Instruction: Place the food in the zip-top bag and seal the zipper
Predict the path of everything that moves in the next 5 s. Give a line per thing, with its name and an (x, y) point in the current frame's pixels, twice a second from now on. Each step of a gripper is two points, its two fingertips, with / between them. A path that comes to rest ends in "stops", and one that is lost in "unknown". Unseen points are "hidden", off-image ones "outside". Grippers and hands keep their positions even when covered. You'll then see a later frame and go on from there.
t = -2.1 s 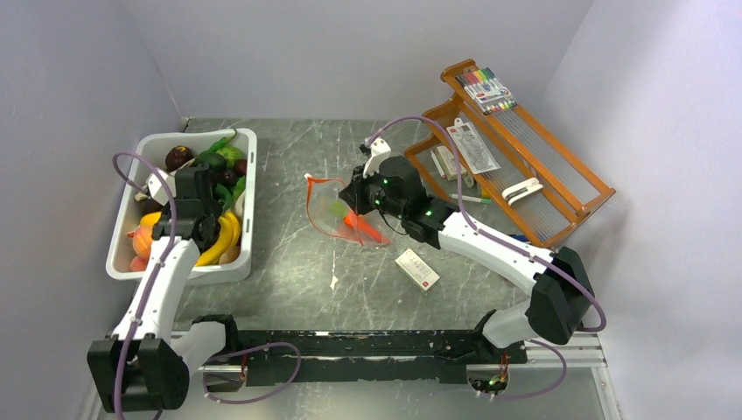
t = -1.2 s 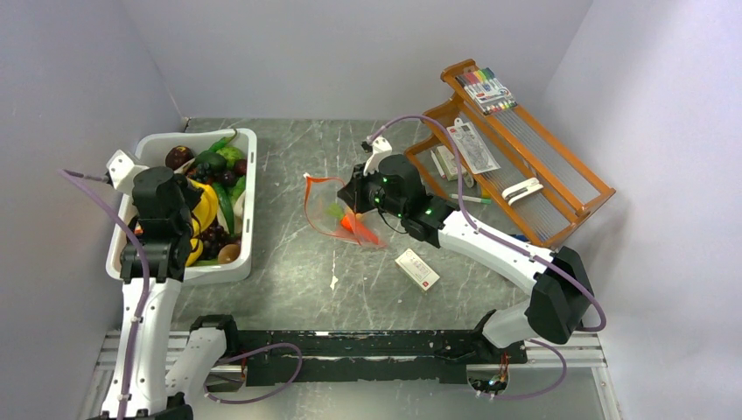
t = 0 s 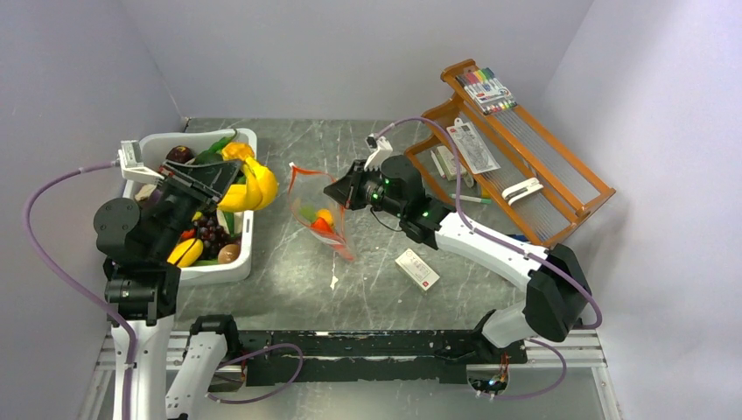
clear zip-top bag with red zipper: (321, 216) (320, 215) (314, 214) (310, 213) (305, 211) (301, 212) (297, 212) (296, 213) (308, 213) (309, 210) (316, 213)
yellow banana bunch: (249, 182) (274, 185) (286, 190) (287, 195) (292, 200) (292, 205) (292, 210) (295, 215) (310, 223) (306, 221) (315, 222)
orange carrot with green top: (325, 230) (324, 233) (318, 234) (317, 233) (317, 231) (311, 233) (306, 235) (305, 237) (328, 239) hidden (326, 238)
robot's left gripper: (237, 160)/(238, 159) (256, 158)/(255, 158) (263, 167)/(262, 166) (262, 170)/(260, 169) (270, 179)/(268, 177) (261, 174)/(261, 173) (268, 183)/(270, 183) (265, 184)/(282, 192) (252, 182)/(275, 186) (277, 207)/(296, 208) (302, 205)/(304, 205)
robot's right gripper: (325, 189)/(326, 189) (322, 188)/(322, 188) (312, 187)/(313, 187) (307, 188)/(307, 188) (305, 185)/(306, 185) (305, 184)/(306, 184) (304, 182)/(304, 182) (306, 183)/(306, 183) (318, 186)/(319, 186) stops

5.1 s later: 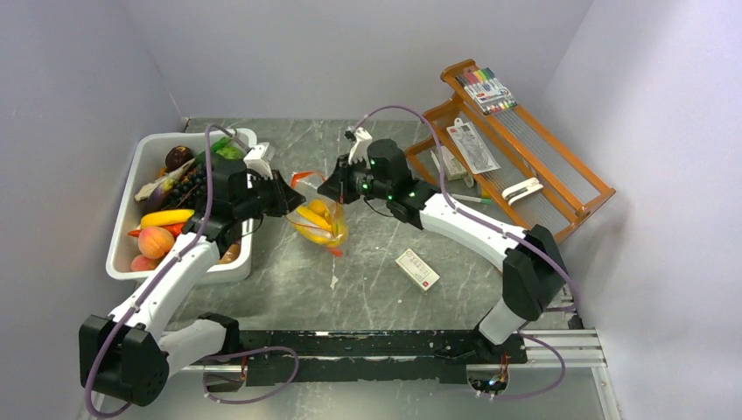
clear zip-top bag with red zipper: (318, 213) (323, 208) (330, 208) (338, 209) (344, 212) stops
yellow banana bunch: (317, 223) (325, 215) (335, 210) (343, 210) (347, 214) stops
orange carrot with green top: (326, 238) (326, 232) (331, 226) (338, 225) (343, 229) stops
robot's left gripper: (304, 198)/(306, 198) (313, 183)/(314, 184) (311, 193)/(321, 195) (279, 173)/(308, 176) (223, 184)/(256, 170) (165, 188)/(192, 171) (157, 184)/(180, 173) (161, 187)/(173, 182) (159, 181)/(165, 178) (161, 176)/(167, 173) (167, 167)/(174, 164)
robot's right gripper: (319, 189)/(319, 189) (339, 172)/(340, 172) (341, 185)/(342, 185) (346, 178)/(347, 178) (349, 188)/(350, 188) stops

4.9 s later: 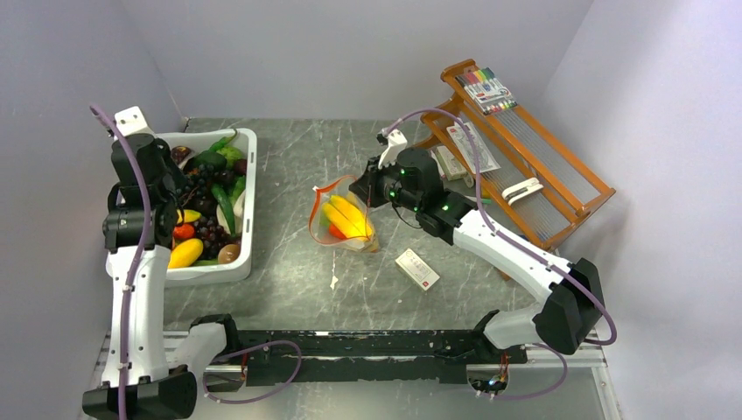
purple eggplant: hidden (211, 167) (249, 166) (285, 171) (307, 187) (319, 197) (324, 202) (329, 208) (335, 220) stops
robot's left gripper: (161, 167)/(168, 164) (191, 164)/(198, 162) (230, 164)/(235, 164) (254, 165)/(258, 166) (267, 178)/(270, 179) (292, 183)/(296, 185) (295, 184)/(298, 186) (307, 196)/(311, 198) (315, 203)/(319, 205) (317, 200)/(322, 204) (330, 202)/(334, 205)
robot's right gripper: (350, 186)/(351, 186) (350, 186)/(350, 186) (356, 174)/(356, 174) (349, 176)/(350, 176) (345, 176)/(346, 175) (343, 177)/(344, 177) (339, 177)/(340, 177) (338, 179)/(339, 179) stops

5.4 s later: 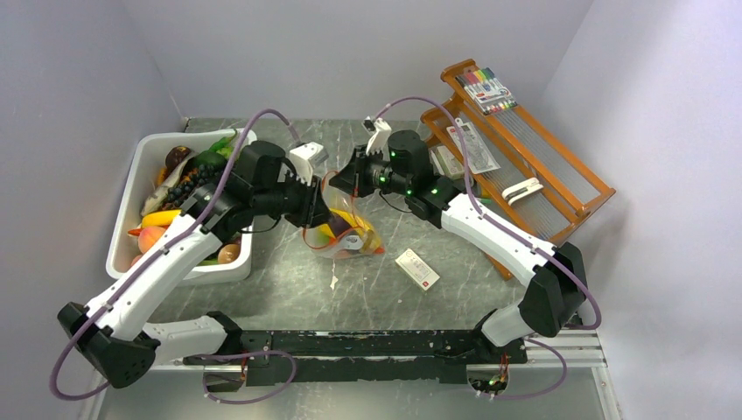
clear zip-top bag with red zipper: (341, 224) (338, 223) (334, 222) (333, 222) (332, 223) (345, 208) (349, 219) stops
yellow banana bunch: (351, 226) (341, 222) (336, 221) (337, 221) (337, 222) (354, 207) (359, 218) stops
purple eggplant: (335, 225) (332, 234) (330, 242) (328, 242) (326, 241) (332, 228) (335, 237) (334, 241) stops
robot's left gripper: (329, 215)/(334, 218) (308, 199)/(329, 210) (289, 208)/(311, 215) (303, 214)/(305, 214) (300, 194)/(303, 195) (267, 183)/(296, 187) (229, 186)/(259, 182) (197, 191)/(222, 184) (185, 168)/(207, 164) (179, 189)/(204, 178) (154, 236)/(174, 203)
robot's right gripper: (330, 182)/(330, 181) (327, 188)/(328, 187) (328, 188)/(329, 188) (329, 187)/(329, 187) (331, 190)/(331, 190) (349, 171)/(350, 171) (345, 190)/(346, 190) (343, 194)/(344, 194) stops

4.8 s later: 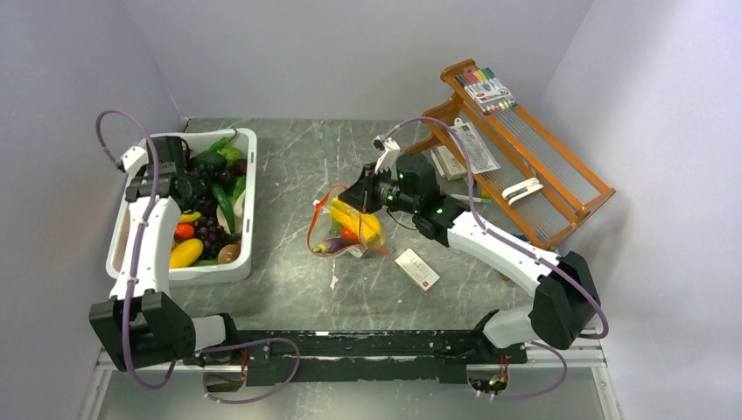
orange peach: (155, 241) (159, 241) (159, 241) (160, 241) hidden (172, 201) (221, 179) (276, 190) (303, 198) (322, 205) (341, 226)
robot's left gripper: (167, 218)/(188, 195) (133, 256)/(148, 219) (146, 259)/(161, 226) (153, 257)/(164, 232) (148, 242)/(159, 215) (160, 214)/(175, 188) (214, 181)/(233, 169) (273, 191)/(284, 188) (318, 206)/(329, 206) (324, 209)/(338, 210) (323, 209)/(342, 210)

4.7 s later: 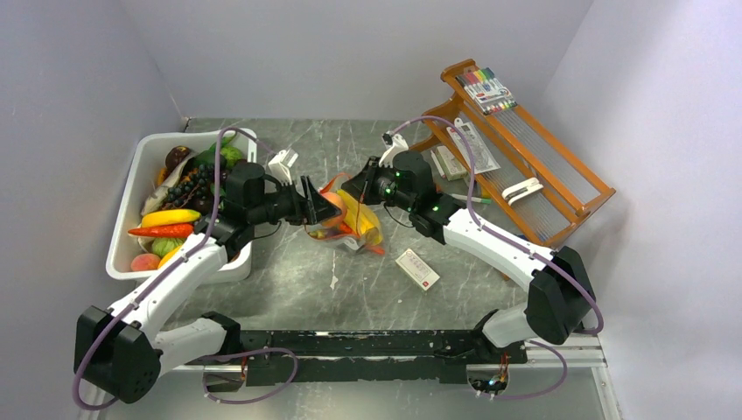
yellow banana bunch: (357, 216) (357, 216) (356, 216) (349, 217) (337, 218) (334, 217) (334, 216) (335, 215) (337, 215) stops
orange peach: (330, 209) (348, 224) (357, 222) (352, 224) (346, 228) (346, 229) (347, 229) stops
orange carrot with green top: (351, 233) (351, 234) (351, 234) (348, 238) (343, 245) stops
robot's left gripper: (325, 210)/(341, 211) (321, 204)/(341, 206) (298, 198)/(323, 199) (308, 209)/(311, 209) (309, 190)/(311, 190) (314, 198)/(315, 198) (311, 191)/(314, 191) (277, 179)/(306, 176) (202, 189)/(232, 175) (172, 222)/(193, 197) (157, 247)/(166, 226)

